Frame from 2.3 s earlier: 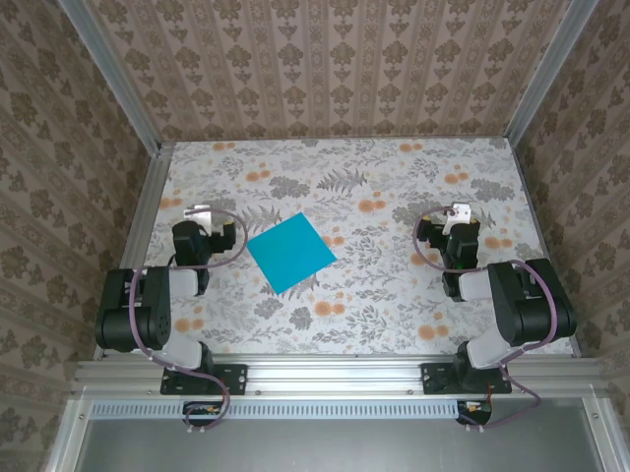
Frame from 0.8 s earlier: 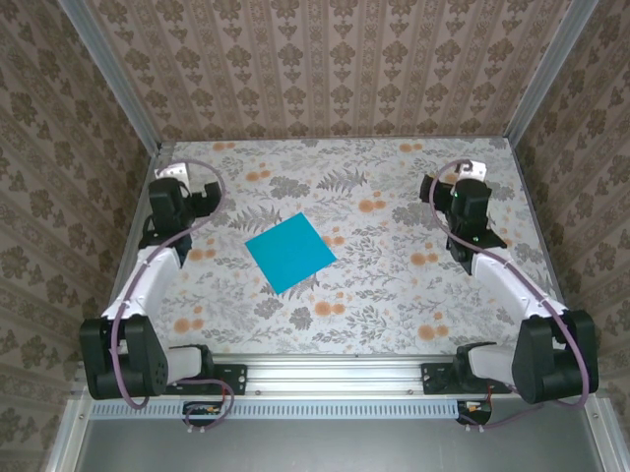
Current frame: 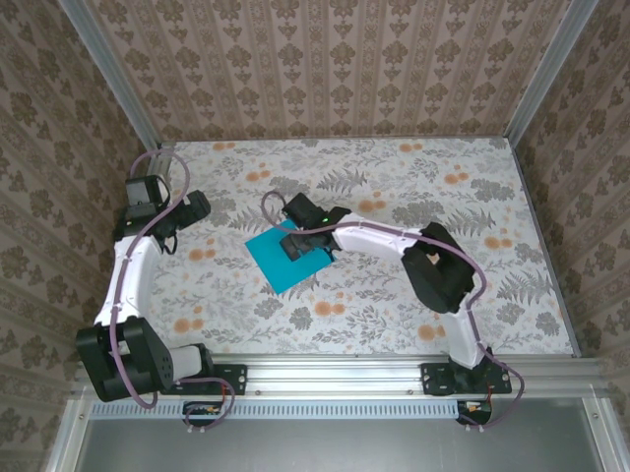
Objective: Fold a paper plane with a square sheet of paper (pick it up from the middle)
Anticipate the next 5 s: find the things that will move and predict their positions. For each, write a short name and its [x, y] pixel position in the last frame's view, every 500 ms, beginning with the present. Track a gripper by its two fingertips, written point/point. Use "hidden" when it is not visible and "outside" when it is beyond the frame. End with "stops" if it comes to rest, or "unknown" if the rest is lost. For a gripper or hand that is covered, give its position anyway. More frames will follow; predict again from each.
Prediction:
teal square sheet of paper: [290, 252] [317, 251] [345, 250] [366, 250] [366, 250] [366, 250] [367, 249] [351, 246] [332, 244] [324, 245] [326, 247]
robot's left gripper: [169, 220]/[200, 204] [172, 221]/[203, 204] [174, 223]/[205, 207] [177, 224]/[208, 208] [185, 224]/[216, 209] [187, 224]/[218, 210] [188, 224]/[219, 210] [192, 224]/[224, 211] [241, 225]/[266, 217] [293, 235]/[303, 232] [316, 239]/[317, 238]
robot's right gripper: [293, 245]/[321, 227] [303, 249]/[330, 231] [366, 250]/[398, 242] [357, 237]/[391, 233] [352, 247]/[384, 242] [352, 251]/[384, 246] [354, 250]/[383, 246] [353, 248]/[368, 248] [320, 231]/[327, 234] [325, 243]/[331, 246] [327, 244]/[332, 247]

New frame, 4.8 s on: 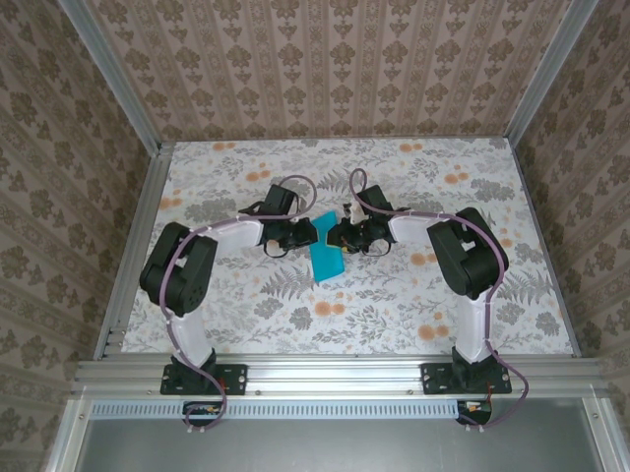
robot's left gripper: [312, 240]/[315, 239] [316, 245]/[316, 245] [316, 246]/[317, 246] [318, 246]/[318, 245] [319, 246]/[319, 246] [319, 245]/[320, 245] [306, 234]/[312, 231] [295, 235]/[302, 232] [294, 235]/[301, 232] [304, 241]/[311, 238] [314, 243]/[320, 241]
robot's right gripper: [327, 243]/[332, 246] [327, 245]/[333, 247] [332, 246]/[345, 252] [329, 241]/[345, 246] [331, 248]/[347, 251] [336, 250]/[347, 251] stops

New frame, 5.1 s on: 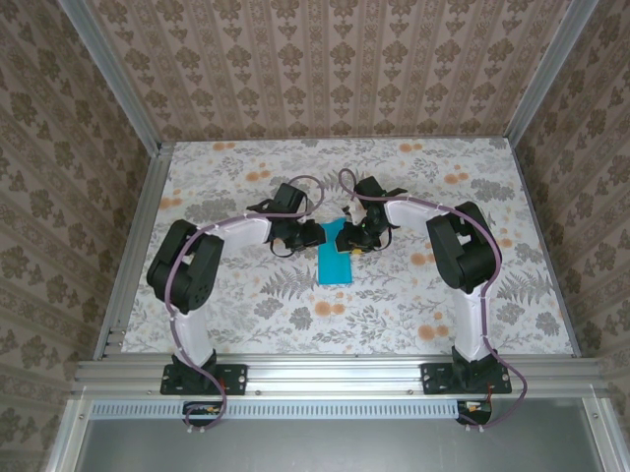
robot's right gripper: [340, 251]/[349, 252] [340, 251]/[349, 252] [340, 251]/[349, 252] [339, 251]/[349, 252] [339, 251]/[349, 252] [340, 249]/[352, 251] [342, 241]/[346, 241] [337, 255]/[338, 255] [345, 256]/[346, 257] [344, 255]/[345, 256] [346, 265]/[348, 265]

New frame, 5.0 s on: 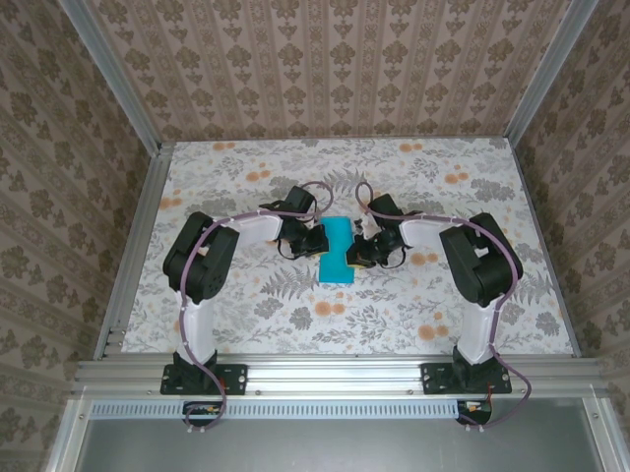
robot's right gripper: [346, 264]/[347, 265] [348, 277]/[349, 277] [349, 281]/[350, 282] [336, 236]/[338, 237] [341, 233]/[343, 234] [344, 235]/[346, 236] [343, 247]/[344, 248] [339, 249]/[340, 249] [338, 248]/[340, 249] [333, 236]/[335, 237] [344, 231]/[345, 232]

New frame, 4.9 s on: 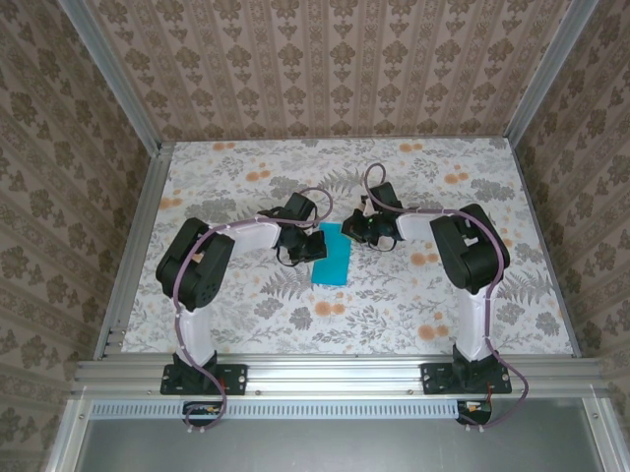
teal square sheet of paper: [333, 254] [332, 255] [332, 255] [330, 257] [325, 257] [318, 262] stops
robot's left gripper: [321, 257]/[322, 257] [322, 258]/[323, 257] [322, 258]/[323, 257] [320, 260]/[321, 260] [310, 244]/[316, 242] [304, 237]/[310, 234] [308, 248]/[312, 246] stops
robot's right gripper: [342, 232]/[344, 232] [349, 225]/[350, 226] [351, 225]/[354, 226] [340, 250]/[342, 251] [333, 246]/[335, 247] [325, 255]/[327, 255] [324, 256]/[327, 256] [327, 263]/[329, 263] [334, 271]/[335, 271] [338, 283]/[338, 283] [341, 287]/[343, 287]

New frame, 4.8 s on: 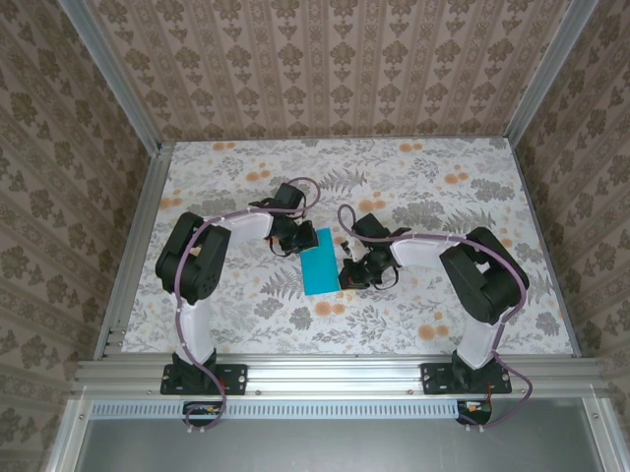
teal square sheet of paper: [320, 261] [320, 261] [320, 261] [328, 260] [337, 259] stops
robot's left gripper: [311, 248]/[314, 247] [310, 245]/[316, 244] [272, 241]/[287, 234] [257, 256]/[283, 245] [279, 264]/[306, 257] [327, 271]/[333, 270] [340, 271]/[342, 271] [339, 277]/[340, 276] stops
robot's right gripper: [341, 289]/[341, 289] [333, 262]/[335, 262] [316, 243]/[317, 243] [324, 239]/[326, 239] [358, 238]/[363, 240] [351, 252]/[351, 252] [347, 263]/[347, 263] [346, 265]/[346, 265] [348, 263]/[348, 263] [352, 256]/[352, 256] [358, 246]/[359, 246]

